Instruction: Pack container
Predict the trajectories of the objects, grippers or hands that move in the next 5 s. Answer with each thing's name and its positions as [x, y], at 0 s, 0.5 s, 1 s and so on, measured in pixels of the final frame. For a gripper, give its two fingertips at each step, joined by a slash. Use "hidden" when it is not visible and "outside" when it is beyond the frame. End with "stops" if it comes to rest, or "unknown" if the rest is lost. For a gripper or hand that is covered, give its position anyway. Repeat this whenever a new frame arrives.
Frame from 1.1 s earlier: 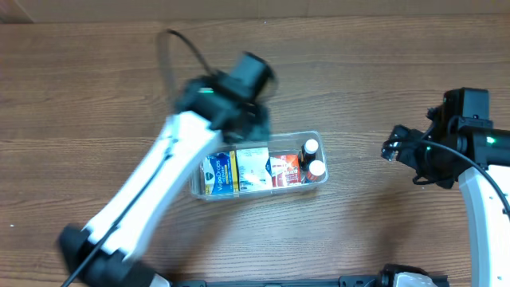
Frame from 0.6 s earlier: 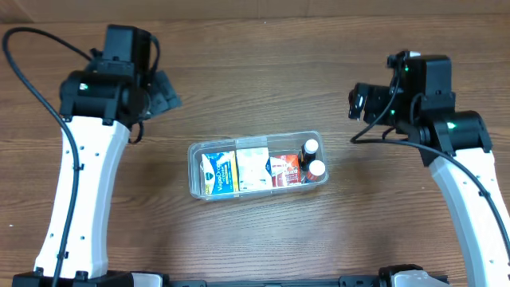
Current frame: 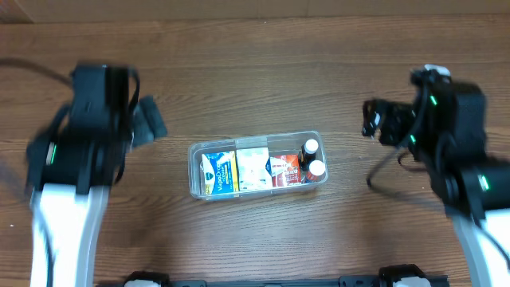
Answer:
robot's left gripper: [96, 139]/[145, 118] [92, 213]/[139, 192] [93, 216]/[140, 195] [93, 216]/[140, 195] [93, 216]/[140, 195] [93, 216]/[140, 195] [93, 216]/[140, 195] [93, 216]/[140, 195] [93, 216]/[139, 194] [118, 173]/[163, 166] [122, 174]/[165, 167]
robot's right gripper: [367, 108]/[412, 115] [375, 171]/[420, 178] [375, 179]/[420, 186] [377, 159]/[425, 160] [370, 163]/[418, 156] [350, 167]/[393, 157] stops

